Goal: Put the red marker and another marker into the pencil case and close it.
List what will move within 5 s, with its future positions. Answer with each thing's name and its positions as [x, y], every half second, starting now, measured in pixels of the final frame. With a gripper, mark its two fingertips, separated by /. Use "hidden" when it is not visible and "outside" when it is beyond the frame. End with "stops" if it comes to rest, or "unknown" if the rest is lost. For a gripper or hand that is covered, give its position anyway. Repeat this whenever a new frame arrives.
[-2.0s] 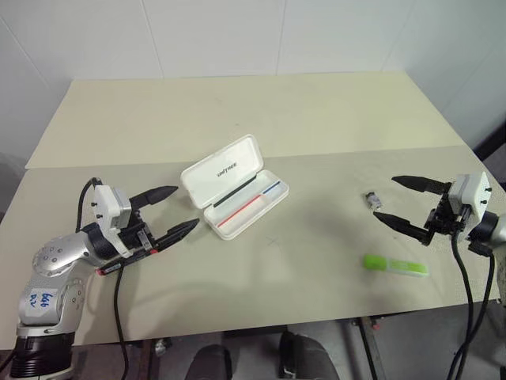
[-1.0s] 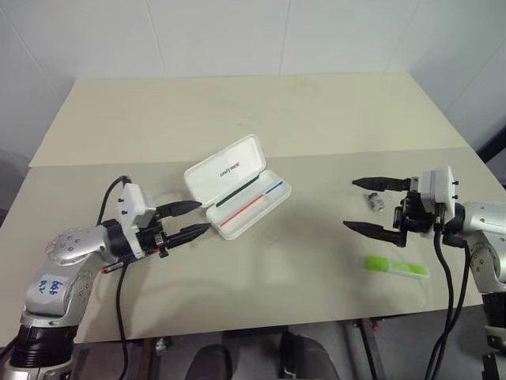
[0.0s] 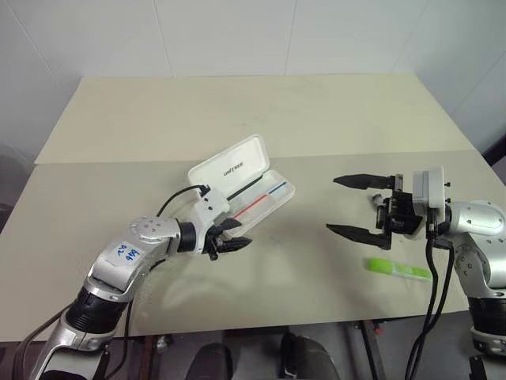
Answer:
white pencil case: [238, 187] [243, 186] [249, 185] [265, 195] [282, 208] [281, 214] [276, 214] [271, 214] stops
left gripper: [242, 224]/[252, 241] [242, 229]/[249, 242] [240, 232]/[243, 240] [245, 240]/[248, 247] [251, 249]/[253, 257] [238, 239]/[245, 257] [213, 221]/[226, 248] [187, 203]/[208, 239] [145, 214]/[164, 249] [126, 232]/[140, 266] [141, 245]/[146, 265]
right gripper: [333, 180]/[326, 225] [331, 176]/[324, 224] [331, 173]/[324, 222] [333, 170]/[327, 219] [337, 169]/[330, 218] [328, 169]/[322, 218] [317, 169]/[313, 217] [306, 169]/[304, 216] [306, 178]/[309, 224] [309, 186]/[318, 234] [311, 187]/[320, 234]

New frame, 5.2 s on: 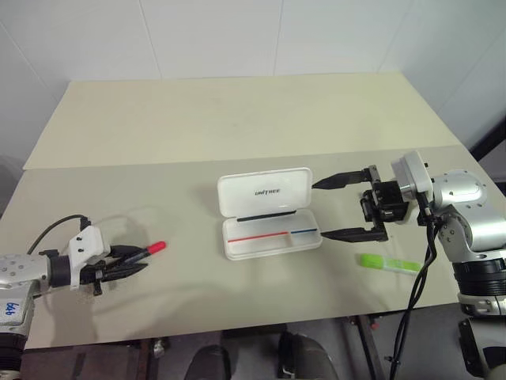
black marker with red cap: [130, 260] [165, 248] [207, 234] [244, 223] [262, 221] stops
left gripper: [146, 250]/[148, 264] [180, 241]/[180, 250] [221, 227]/[222, 236] [256, 219]/[257, 228] [273, 217]/[276, 234] [267, 213]/[272, 242] [251, 209]/[257, 247] [236, 204]/[241, 252] [233, 207]/[237, 255] [220, 211]/[223, 258] [202, 212]/[205, 259]
right gripper: [311, 187]/[320, 234] [331, 199]/[337, 242] [355, 214]/[357, 251] [356, 217]/[355, 255] [349, 214]/[347, 253] [362, 216]/[358, 254] [388, 221]/[382, 256] [414, 226]/[406, 259] [404, 237]/[399, 270] [396, 243]/[393, 273] [393, 252]/[390, 273]

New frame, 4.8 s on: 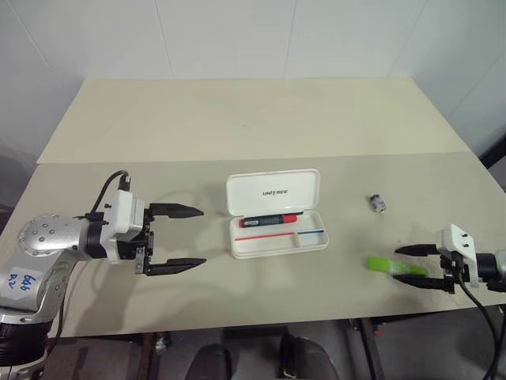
green highlighter: [398, 267] [391, 260] [335, 234] [284, 235] [270, 241] [259, 246] stops
small grey eraser: [376, 203] [372, 199] [372, 199] [372, 199] [372, 199] [372, 199] [372, 199] [372, 199] [367, 195] [359, 189] [352, 182]
left gripper: [204, 213]/[206, 260] [199, 211]/[202, 258] [190, 208]/[196, 252] [190, 210]/[198, 253] [192, 210]/[201, 252] [195, 209]/[205, 251] [206, 206]/[216, 249] [217, 204]/[226, 247] [221, 203]/[231, 245] [223, 202]/[233, 244] [225, 200]/[236, 243]
right gripper: [395, 251]/[392, 276] [390, 253]/[387, 268] [335, 226]/[335, 242] [280, 222]/[286, 242] [261, 220]/[270, 248] [243, 218]/[255, 253] [307, 191]/[303, 219] [371, 165]/[351, 186] [380, 167]/[360, 181] [365, 172]/[352, 182] [349, 177]/[345, 184]

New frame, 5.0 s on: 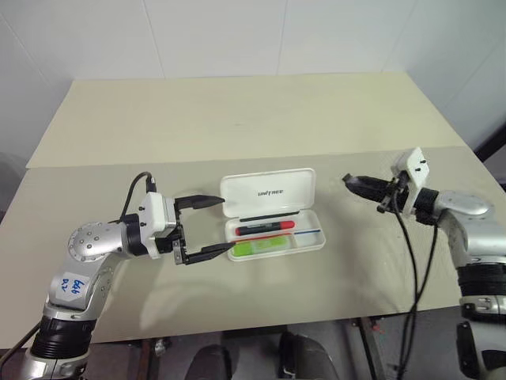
small grey eraser: [352, 182] [331, 206] [318, 223] [309, 237] [311, 237] stops
left gripper: [225, 200]/[236, 243] [223, 202]/[234, 244] [221, 203]/[233, 246] [220, 203]/[232, 246] [218, 201]/[230, 244] [201, 212]/[206, 230] [187, 185]/[189, 188] [207, 180]/[208, 182] [235, 192]/[236, 195] [226, 183]/[228, 185] [233, 171]/[235, 174]
right gripper: [349, 177]/[345, 184] [329, 200]/[327, 210] [314, 216]/[315, 228] [302, 224]/[308, 246] [317, 199]/[323, 235] [344, 191]/[347, 229] [337, 177]/[339, 215] [329, 176]/[332, 215] [323, 179]/[327, 219] stops

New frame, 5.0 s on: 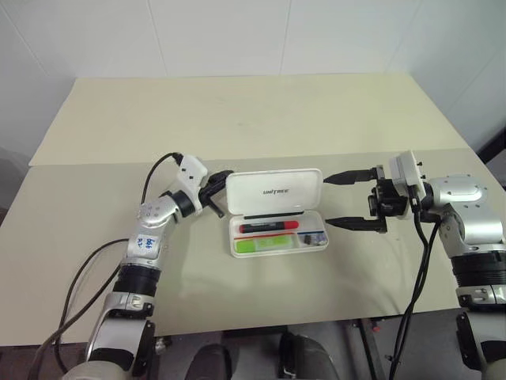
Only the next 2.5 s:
white pencil case: [277, 213] [281, 226] [283, 232] stops
left gripper: [233, 171]/[235, 174] [250, 188]/[251, 192] [259, 217]/[259, 219] [267, 235]/[268, 238] [270, 237]/[271, 241] [225, 207]/[228, 215]
right gripper: [323, 180]/[325, 221] [327, 178]/[327, 218] [332, 171]/[331, 211] [328, 172]/[326, 213] [323, 171]/[319, 213] [334, 174]/[328, 214]

